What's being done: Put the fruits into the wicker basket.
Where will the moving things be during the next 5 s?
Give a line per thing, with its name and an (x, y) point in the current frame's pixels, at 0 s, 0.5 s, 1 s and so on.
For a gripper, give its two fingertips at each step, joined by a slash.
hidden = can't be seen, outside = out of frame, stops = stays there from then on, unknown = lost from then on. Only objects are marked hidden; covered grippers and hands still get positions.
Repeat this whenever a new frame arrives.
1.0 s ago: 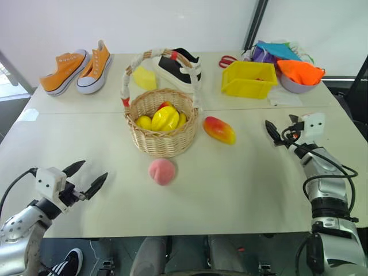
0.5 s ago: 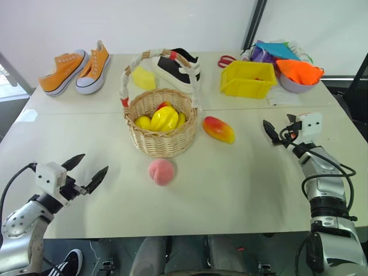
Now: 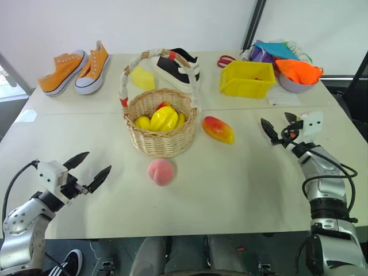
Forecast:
red-yellow mango: (219, 129) (219, 129) (219, 129) (219, 129) (215, 127) (197, 116) (178, 105) (162, 103) (157, 115) (152, 124) (155, 123)
left gripper: (89, 152)/(112, 166) (96, 155)/(116, 172) (102, 159)/(120, 179) (106, 161)/(123, 182) (109, 163)/(126, 185) (110, 159)/(126, 181) (110, 155)/(127, 177) (119, 154)/(135, 175) (138, 154)/(152, 177) (155, 156)/(167, 181) (155, 160)/(166, 179)
right gripper: (261, 118)/(285, 112) (245, 126)/(266, 115) (229, 133)/(247, 119) (216, 135)/(232, 119) (207, 132)/(222, 117) (190, 124)/(204, 107) (173, 115)/(186, 98) (172, 122)/(184, 101) (205, 149)/(212, 123) (229, 170)/(235, 140) (231, 174)/(235, 142)

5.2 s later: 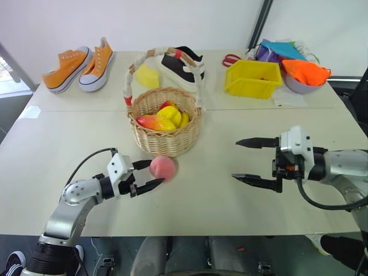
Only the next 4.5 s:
red-yellow mango: (156, 123) (156, 123) (156, 123) (153, 123) (150, 124) (151, 123) (182, 119) (245, 120) (279, 121) (279, 120)
pink peach: (163, 169) (157, 135) (153, 102) (153, 102) (151, 98) (153, 98) (184, 94) (251, 94) (285, 97) (286, 98)
wicker basket: (164, 114) (164, 114) (164, 114) (162, 115) (158, 115) (159, 114) (193, 109) (262, 110) (295, 113) (295, 113)
yellow ridged fruit: (168, 118) (168, 118) (168, 118) (165, 118) (162, 118) (163, 118) (196, 113) (261, 114) (292, 118) (293, 118)
yellow lemon: hidden hidden hidden hidden hidden hidden (195, 110) (237, 112) (268, 113) (269, 112)
left gripper: (155, 161)/(165, 178) (146, 128)/(161, 144) (140, 96)/(160, 111) (136, 104)/(157, 123) (119, 117)/(138, 138) (84, 135)/(105, 153) (101, 131)/(121, 149) (138, 125)/(152, 145) (151, 124)/(164, 144) (145, 126)/(159, 144)
right gripper: (231, 175)/(235, 143) (227, 157)/(234, 127) (222, 137)/(233, 110) (216, 124)/(231, 100) (204, 107)/(223, 89) (181, 94)/(199, 85) (225, 89)/(233, 86) (302, 93)/(309, 92) (341, 105)/(349, 103) (348, 109)/(356, 109)

